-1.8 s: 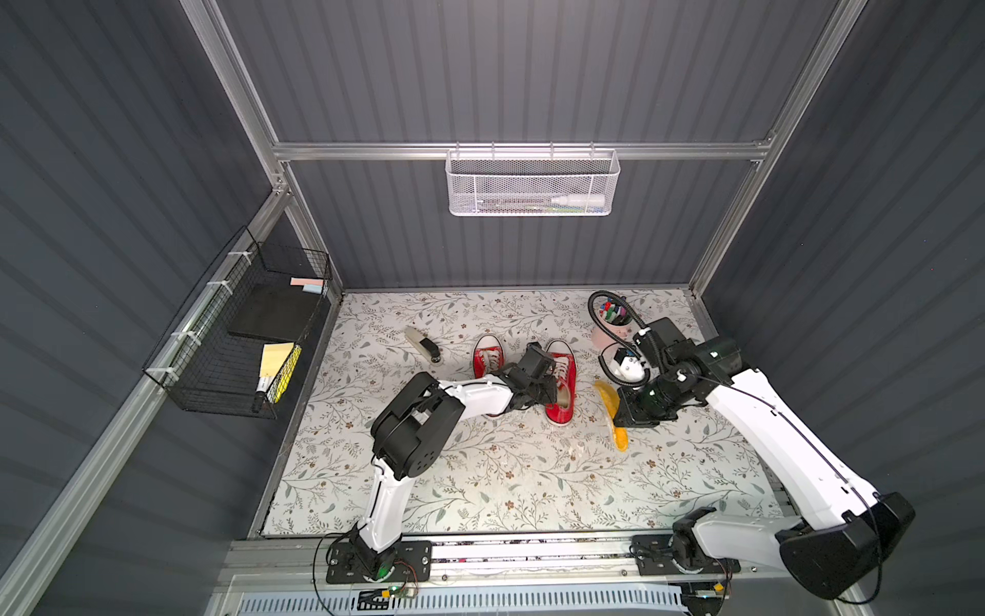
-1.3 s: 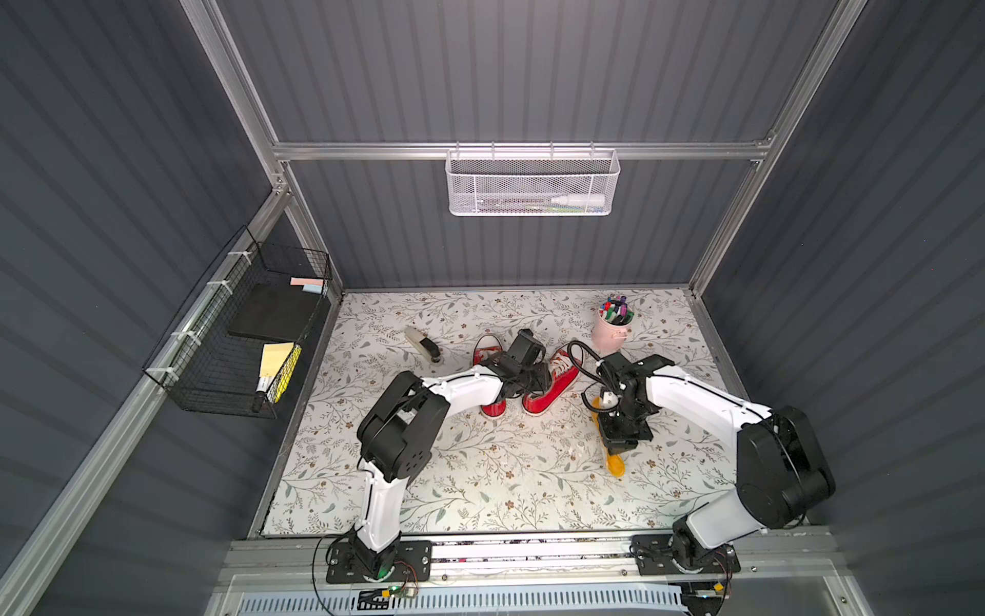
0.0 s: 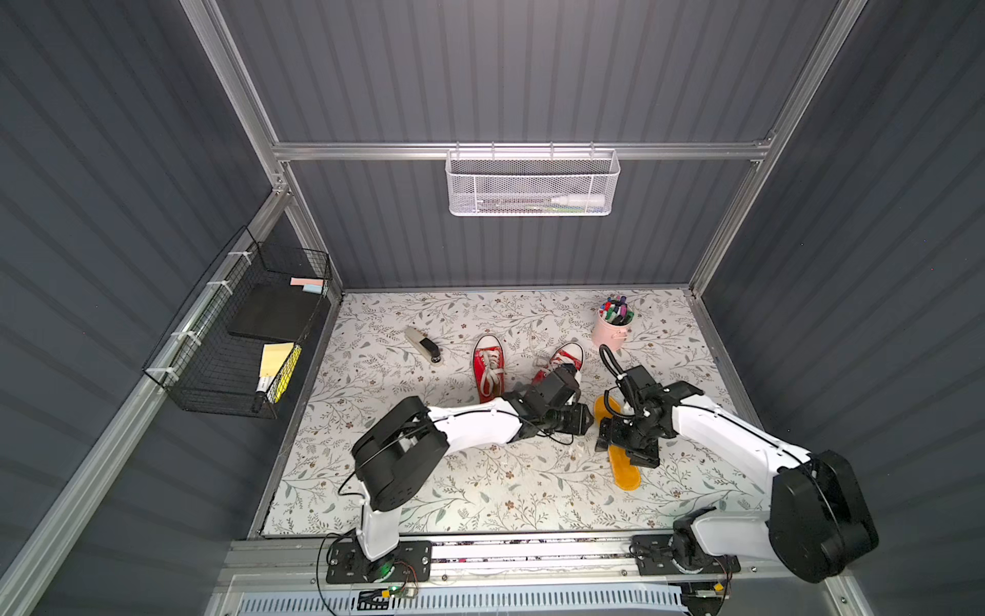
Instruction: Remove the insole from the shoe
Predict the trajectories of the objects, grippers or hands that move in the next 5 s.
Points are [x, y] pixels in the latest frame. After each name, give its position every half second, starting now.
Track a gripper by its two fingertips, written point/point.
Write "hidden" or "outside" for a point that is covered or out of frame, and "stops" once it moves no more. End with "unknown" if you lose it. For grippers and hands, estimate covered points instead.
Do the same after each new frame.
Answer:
robot's left gripper: [578, 417]/[593, 418] [602, 427]/[615, 427] [607, 425]/[620, 425] [604, 420]/[623, 421] [572, 381]/[594, 384] [524, 392]/[546, 395] [539, 391]/[541, 391] [557, 390]/[564, 387] [537, 370]/[558, 364] [461, 367]/[481, 357] [448, 373]/[468, 361]
robot's right gripper: [597, 449]/[629, 462] [598, 453]/[629, 466] [607, 440]/[642, 455] [629, 415]/[665, 431] [611, 408]/[640, 420] [585, 403]/[610, 415] [585, 402]/[609, 413] [588, 404]/[612, 415] [579, 412]/[603, 419] [505, 395]/[523, 396] [496, 396]/[505, 396]

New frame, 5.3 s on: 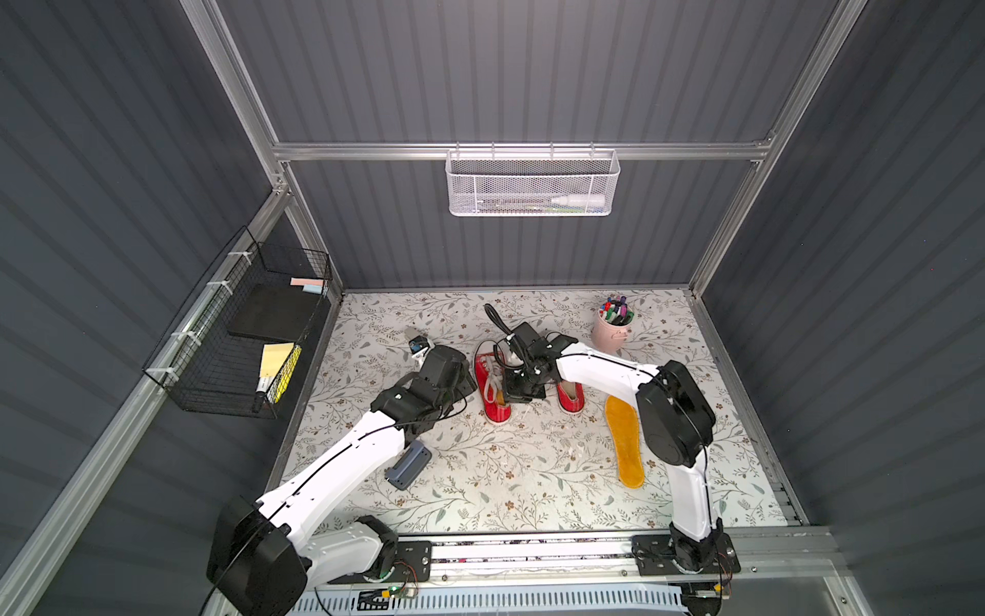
red sneaker: [493, 382] [510, 424] [514, 433] [514, 433] [514, 433] [514, 432] [518, 423] [523, 418] stops
orange insole: [494, 385] [513, 429] [517, 437] [517, 437] [517, 437] [517, 437] [520, 426] stops
robot's left gripper: [447, 384]/[469, 371] [465, 412]/[486, 401] [472, 418]/[492, 407] [469, 424]/[489, 413] [477, 426]/[496, 415] [484, 427]/[502, 416] [498, 408]/[510, 400] [503, 402]/[514, 395] stops
robot's right gripper: [505, 401]/[505, 401] [530, 460]/[542, 458] [537, 441]/[548, 422] [531, 441]/[532, 423] [532, 435]/[532, 422] [523, 425]/[523, 425] [527, 405]/[527, 405] [538, 412]/[538, 412] [552, 425]/[564, 411] [525, 433]/[533, 422] [521, 424]/[523, 422]

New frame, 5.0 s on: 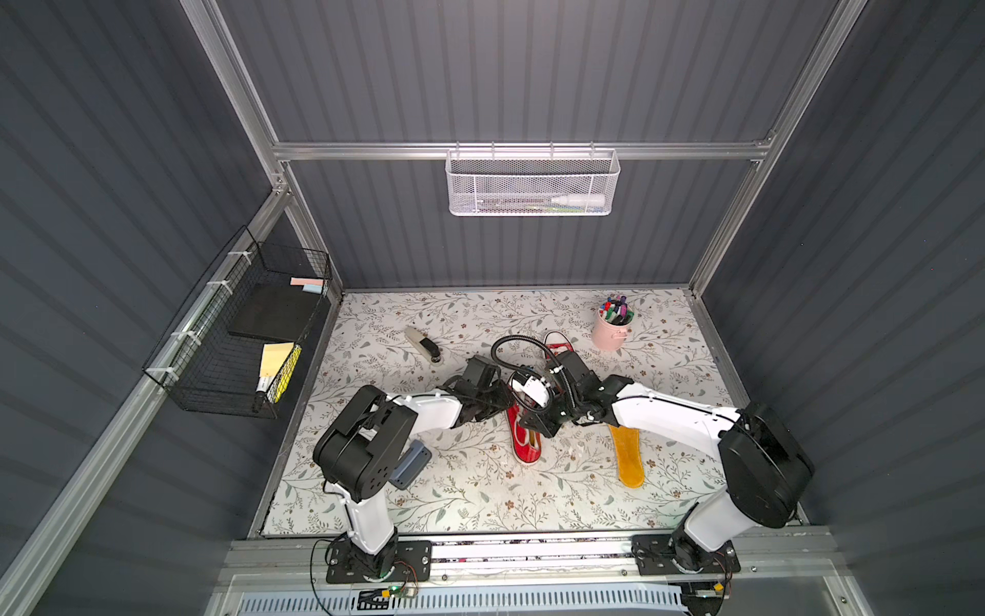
robot's left gripper: [503, 402]/[514, 395] [503, 402]/[514, 395] [503, 402]/[514, 395] [484, 397]/[501, 387] [457, 420]/[479, 408] [485, 435]/[505, 428] [484, 426]/[503, 417] [497, 407]/[516, 399] [502, 405]/[520, 397] stops
robot's right gripper: [521, 425]/[523, 422] [528, 414]/[528, 414] [540, 394]/[540, 394] [512, 370]/[512, 370] [498, 379]/[510, 373] [559, 414]/[566, 401] [546, 437]/[547, 421] [537, 431]/[538, 418] [534, 426]/[535, 418] [537, 413]/[537, 413] [542, 398]/[542, 398]

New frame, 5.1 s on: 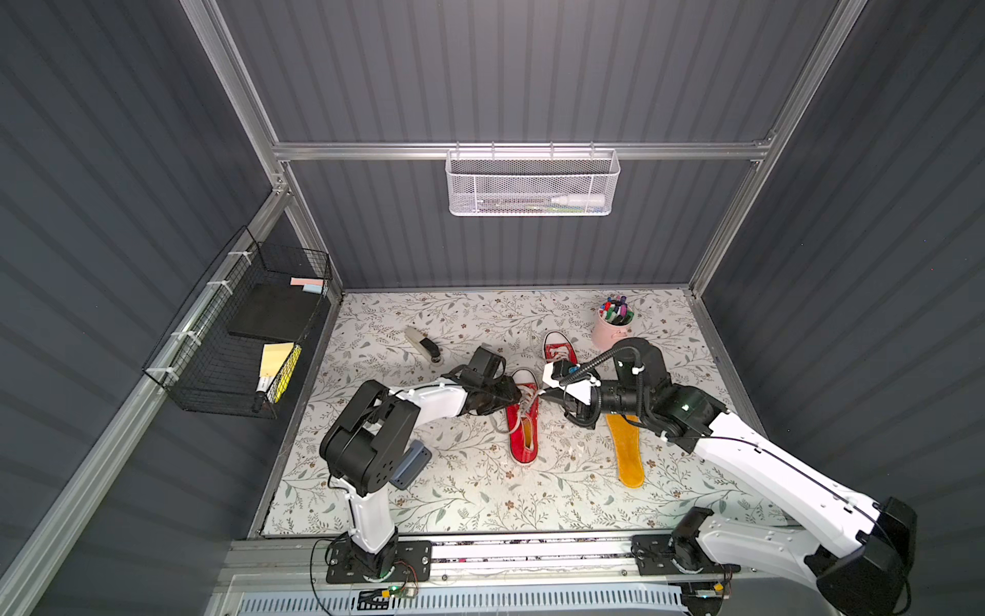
robot's left gripper: [504, 401]/[521, 394] [504, 399]/[522, 391] [451, 369]/[471, 354] [442, 417]/[464, 406] [486, 434]/[507, 428] [485, 430]/[502, 420] [491, 429]/[497, 425] [485, 413]/[486, 413] [535, 370]/[535, 370] [552, 382]/[575, 381] [498, 405]/[522, 403]
robot's right gripper: [541, 396]/[541, 396] [535, 382]/[535, 382] [513, 372]/[513, 372] [503, 370]/[518, 359] [538, 427]/[554, 422] [546, 423]/[562, 419] [553, 419]/[569, 415] [557, 412]/[573, 409] [584, 396]/[600, 393] [603, 400]/[620, 397] [549, 434]/[564, 430]

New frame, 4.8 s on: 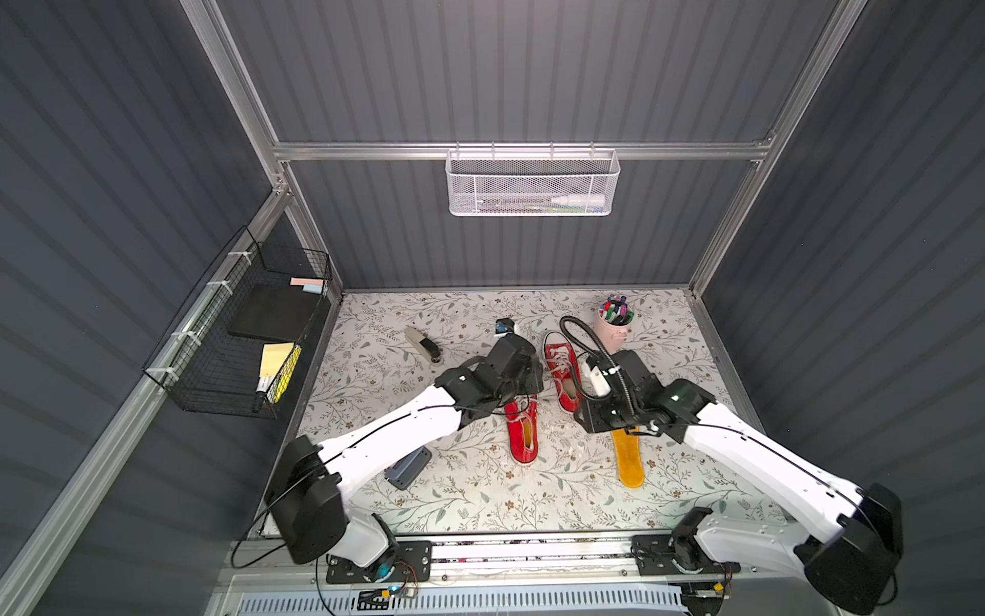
red sneaker: [522, 416] [522, 416] [524, 416] [523, 415] [520, 414] [513, 413] [503, 413] stops
robot's left gripper: [521, 371]/[543, 369] [491, 442]/[517, 439] [499, 443]/[526, 437] [501, 444]/[533, 435] [494, 428]/[513, 424] [497, 427]/[498, 427] [493, 429]/[494, 429] [506, 425]/[507, 425] stops
robot's right gripper: [575, 417]/[590, 414] [533, 436]/[546, 432] [534, 429]/[537, 428] [534, 428]/[534, 428] [536, 427]/[536, 427] [534, 424]/[535, 424] [524, 416]/[525, 416] [516, 385]/[533, 395] [494, 403]/[511, 420] stops

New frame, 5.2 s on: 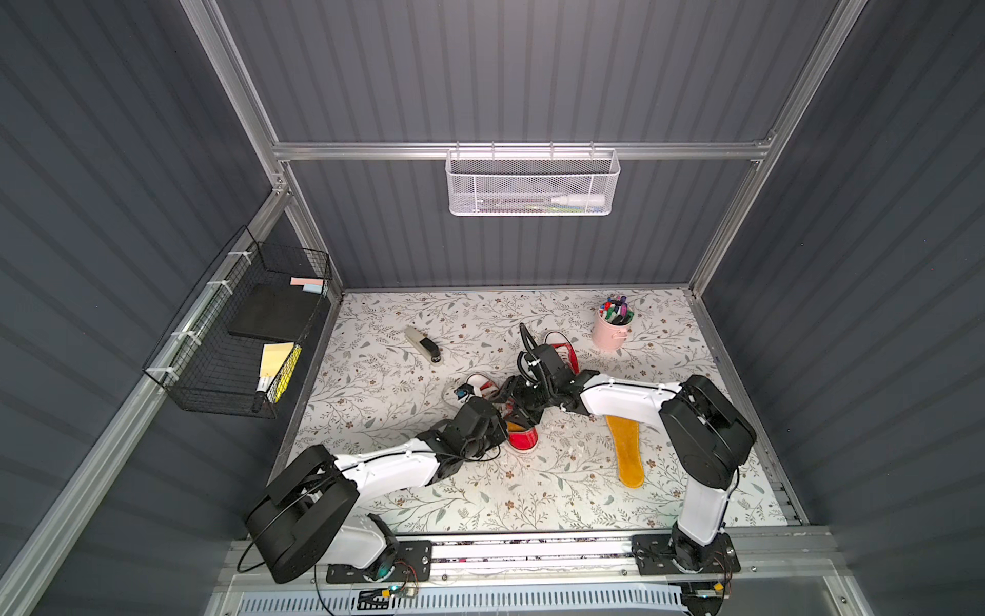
red sneaker: [503, 413] [502, 413] [502, 413] [503, 413] [505, 414] [507, 418] [505, 439] [503, 440] [510, 425] [515, 417] [517, 416]
orange insole: [506, 416] [506, 414] [506, 414] [507, 415] [508, 416] [510, 420] [506, 442] [504, 443] [511, 427] [516, 418] [517, 417]
robot's left gripper: [507, 425]/[507, 425] [507, 425]/[508, 425] [507, 424]/[508, 424] [509, 428]/[510, 427] [511, 429]/[511, 429] [508, 428]/[509, 427] [503, 454]/[503, 453] [499, 456]/[499, 456] [506, 433]/[506, 433] [517, 424]/[517, 424] [515, 422]/[515, 422]
robot's right gripper: [490, 401]/[505, 417] [486, 395]/[499, 409] [487, 393]/[497, 405] [485, 391]/[494, 403] [481, 388]/[493, 401] [474, 382]/[493, 393] [476, 359]/[501, 365] [481, 337]/[503, 339] [524, 399]/[532, 398] [522, 435]/[528, 434] [527, 429]/[534, 427]

